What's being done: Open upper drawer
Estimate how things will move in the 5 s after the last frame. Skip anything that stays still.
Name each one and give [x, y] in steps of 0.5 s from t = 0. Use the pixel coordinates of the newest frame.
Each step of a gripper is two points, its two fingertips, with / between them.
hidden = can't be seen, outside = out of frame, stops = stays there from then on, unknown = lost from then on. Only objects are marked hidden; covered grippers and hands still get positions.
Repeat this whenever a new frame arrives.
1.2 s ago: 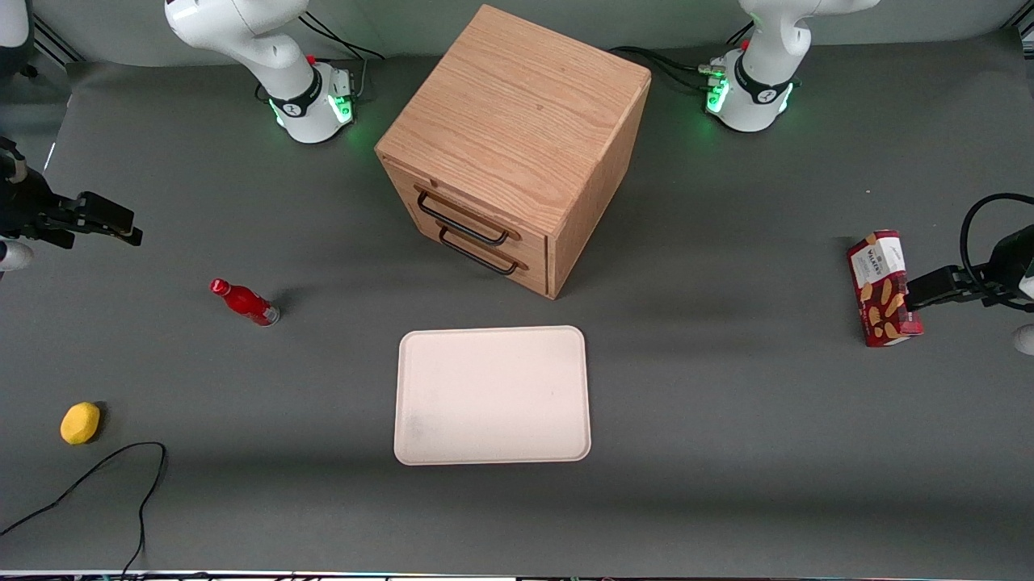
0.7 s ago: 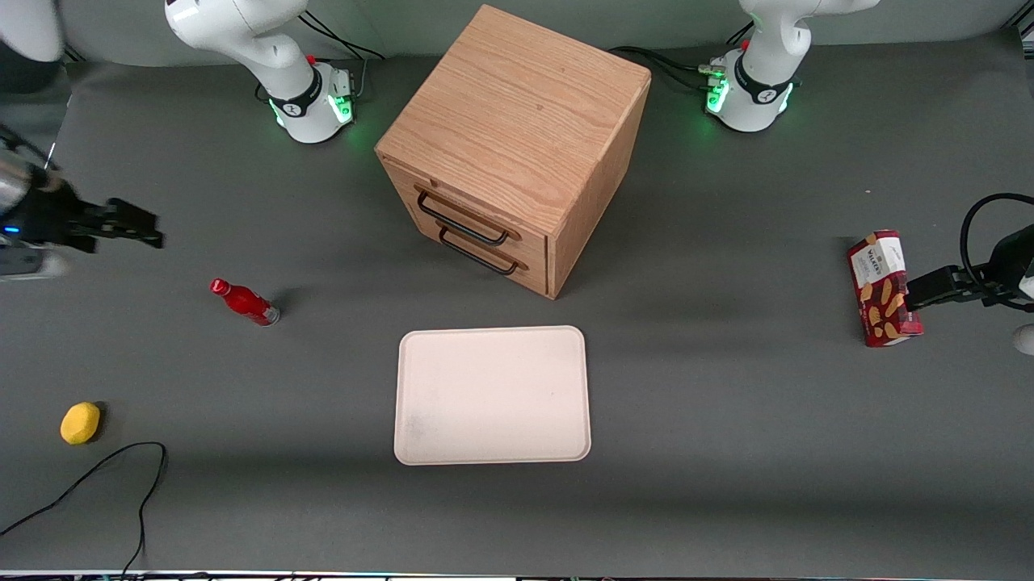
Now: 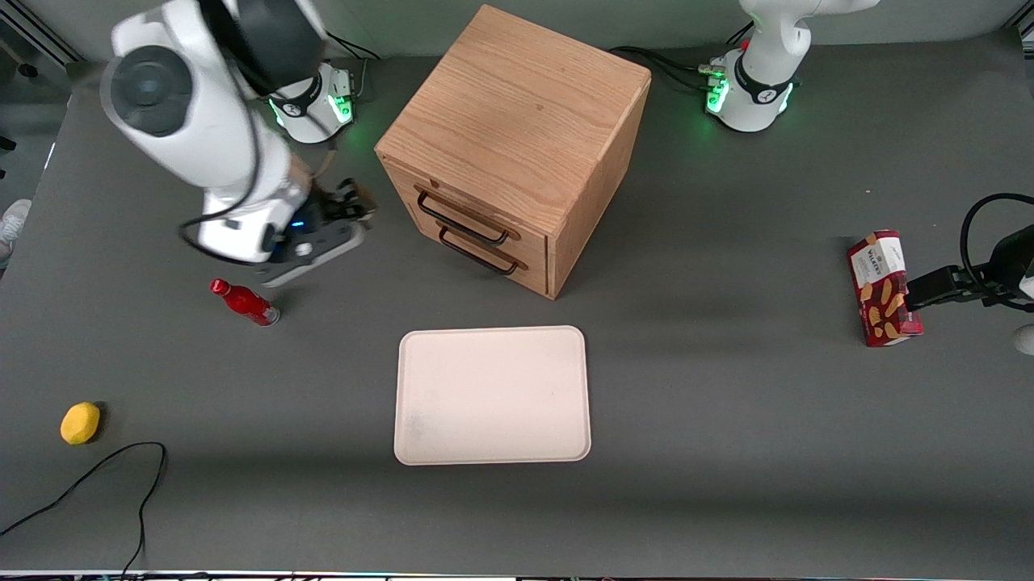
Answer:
upper wooden drawer with black handle: [498, 166] [498, 166] [498, 166] [498, 166] [498, 166] [484, 187] [468, 214] [456, 233] [449, 244] [443, 255] [438, 263]
gripper: [312, 253]/[365, 226] [390, 250]/[425, 205] [429, 262]/[459, 217] [433, 269]/[460, 225] [441, 268]/[467, 225] [412, 293]/[440, 250] [380, 314]/[411, 271] [374, 338]/[405, 296] [356, 356]/[390, 315] [342, 371]/[378, 329] [252, 403]/[300, 363]

